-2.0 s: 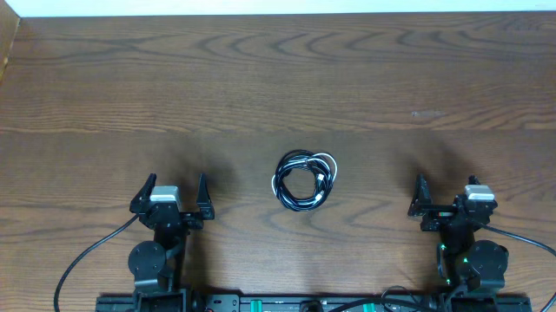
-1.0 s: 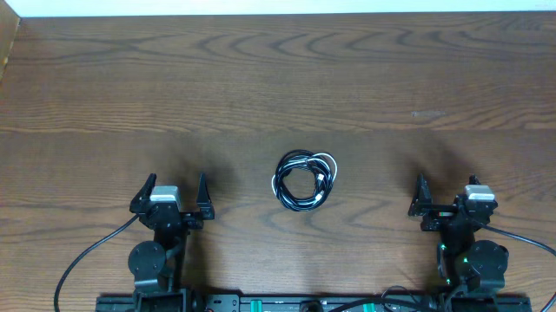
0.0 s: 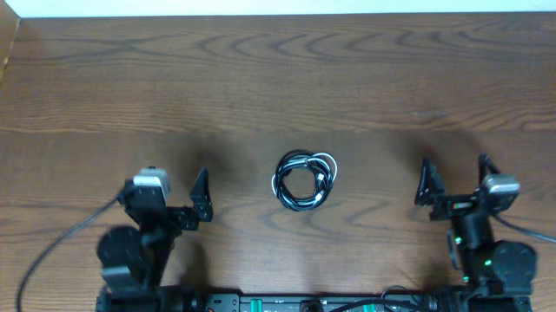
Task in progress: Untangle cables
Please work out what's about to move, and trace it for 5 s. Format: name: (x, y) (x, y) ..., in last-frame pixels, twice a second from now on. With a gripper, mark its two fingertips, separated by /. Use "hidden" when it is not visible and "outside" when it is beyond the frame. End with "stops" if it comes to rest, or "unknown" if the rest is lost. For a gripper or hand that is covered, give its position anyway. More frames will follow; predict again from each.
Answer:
white cable: (306, 179) (306, 179) (306, 179) (306, 179) (306, 179) (306, 179) (306, 179) (309, 180) (311, 180) (319, 184) (303, 173)
long black cable: (302, 180) (302, 180) (302, 180) (302, 180) (302, 180) (302, 180) (302, 180) (305, 181) (308, 181) (312, 185) (302, 162)
short black cable: (302, 180) (302, 180) (302, 180) (302, 180) (302, 180) (302, 180) (302, 180) (305, 181) (308, 181) (312, 185) (299, 166)
robot's left gripper: (155, 169)/(204, 171) (168, 152)/(211, 144) (232, 191)/(265, 193) (256, 178)/(281, 192) (270, 194)/(289, 200) (275, 189)/(290, 195) (272, 182)/(284, 186) (275, 183)/(285, 185) (282, 185)/(293, 188) (286, 191)/(288, 192) (288, 155)/(290, 156)
robot's right gripper: (426, 157)/(477, 154) (386, 105)/(428, 105) (345, 136)/(384, 125) (311, 170)/(340, 155) (329, 135)/(367, 126) (334, 131)/(373, 124) (334, 132)/(373, 125) (334, 133)/(373, 126) (335, 135)/(374, 128) (335, 135)/(374, 128) (329, 134)/(366, 125)

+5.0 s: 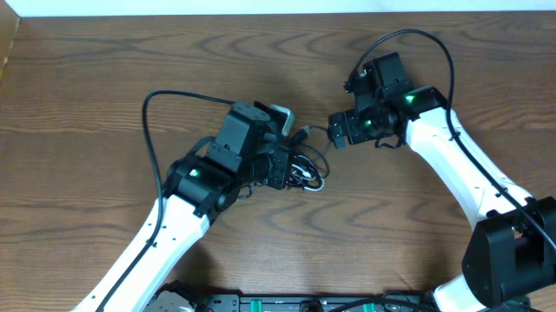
white cable: (303, 173) (294, 173) (277, 182) (268, 189) stops
long black cable: (302, 162) (297, 161) (286, 166) stops
short black cable: (299, 166) (288, 166) (264, 178) (250, 185) stops
robot's left gripper: (288, 155)/(290, 156) (290, 120)/(291, 121) (234, 123)/(265, 126) (204, 146)/(243, 146) (190, 148)/(228, 142) stops
robot's right gripper: (329, 134)/(366, 125) (318, 142)/(355, 127) (332, 128)/(373, 120) (289, 192)/(307, 165) (269, 181)/(274, 172) (268, 183)/(277, 173) (274, 184)/(277, 180) (308, 150)/(308, 150) (340, 112)/(358, 106) (278, 190)/(292, 177) (271, 188)/(282, 177)

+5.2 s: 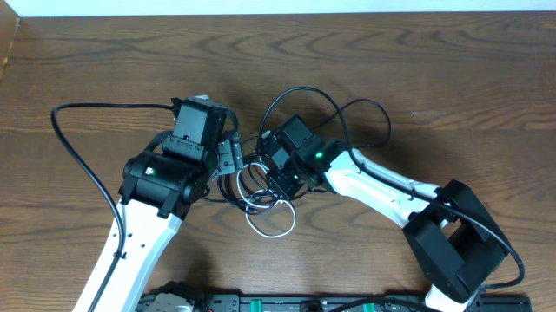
white cable: (268, 189) (268, 189) (295, 157) (337, 120) (362, 120) (358, 133) (361, 122) (373, 78) (386, 33) (487, 50) (547, 61)
long black cable: (287, 166) (287, 166) (300, 147) (332, 119) (364, 105) (366, 109) stops
short black cable: (248, 185) (248, 185) (264, 169) (299, 140) (327, 121) (322, 124) (320, 124) (322, 121) (323, 117) (318, 123) (314, 127)
robot's left gripper: (189, 150)/(230, 144) (189, 151)/(230, 145) (189, 152)/(230, 146) (189, 152)/(229, 147) (197, 147)/(237, 141) (202, 146)/(242, 141) (204, 147)/(243, 142) stops
robot's right gripper: (269, 185)/(279, 174) (271, 187)/(280, 178) (279, 182)/(279, 182) (380, 45)/(380, 45) (350, 92)/(395, 74) (330, 129)/(367, 118) (298, 148)/(322, 136) (311, 112)/(311, 112) outside outside outside

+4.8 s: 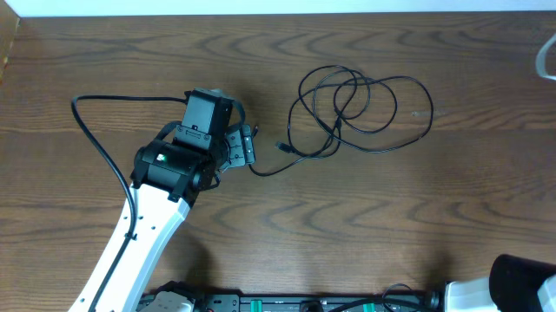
long black cable: (367, 111) (367, 111) (367, 111) (367, 111) (367, 111) (366, 109) (369, 93) (397, 73) (415, 67) (427, 70) (439, 74)
short black cable: (314, 127) (314, 127) (314, 127) (314, 127) (314, 127) (314, 125) (318, 117) (334, 113) (348, 111) (360, 112) (372, 113)
robot's left gripper: (206, 144)/(245, 139) (207, 147)/(246, 143) (207, 150)/(246, 145) (210, 146)/(249, 141) (211, 143)/(250, 140) (210, 144)/(250, 142) (210, 144)/(250, 142) (210, 144)/(250, 142) (247, 126)/(282, 137) (367, 168)/(381, 201) (369, 143)/(387, 172)
robot's right gripper: outside outside outside outside (377, 89)/(408, 74) (340, 117)/(361, 99) outside outside outside outside outside

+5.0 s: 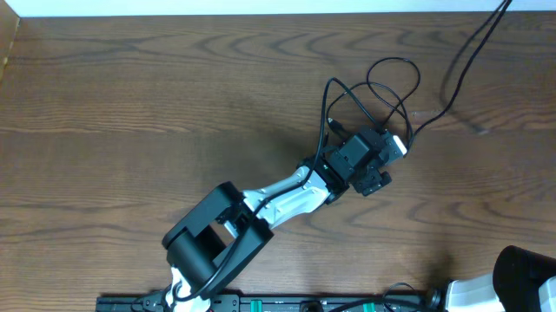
long black cable: (439, 74) (443, 76) (427, 73) (391, 69) (406, 91) (414, 105) (416, 107) stops
short black cable: (372, 113) (372, 114) (341, 97) (252, 113) (261, 122) (253, 139) (234, 139) (230, 144) (233, 132) (233, 137) (231, 141)
robot's left gripper: (369, 143)/(387, 172) (370, 154)/(384, 169) (308, 113)/(309, 114) (172, 99)/(174, 99) (239, 67)/(240, 68) (232, 128)/(234, 131) (181, 84)/(183, 84) (174, 87)/(176, 88) (176, 92)/(178, 93) (181, 95)/(183, 96) (167, 97)/(170, 97)
robot's right gripper: outside outside outside outside outside outside (420, 40)/(447, 34) (337, 122)/(359, 107) (293, 156)/(311, 134) (222, 146)/(234, 115) (204, 134)/(224, 106)

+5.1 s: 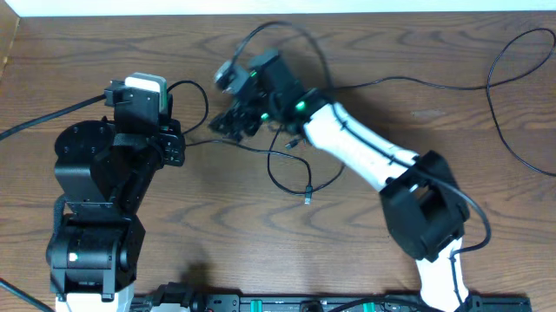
short black cable: (231, 142) (231, 142) (231, 142) (231, 142) (231, 136) (278, 119) (399, 125) (498, 137) (515, 174) (519, 203) (505, 221)
robot's left gripper: (167, 97)/(169, 97) (166, 97)/(168, 97) (167, 99)/(169, 100) (168, 101)/(170, 101) (168, 101)/(170, 102) (143, 100)/(197, 111) (151, 106)/(202, 116) (176, 107)/(219, 119) (246, 119)/(273, 134) (281, 123)/(305, 142) (283, 124)/(308, 144)
robot's right gripper: (213, 125)/(232, 100) (226, 137)/(219, 118) (197, 150)/(196, 118) (181, 141)/(189, 108) (178, 96)/(182, 85) (281, 43)/(281, 43) outside outside outside outside outside

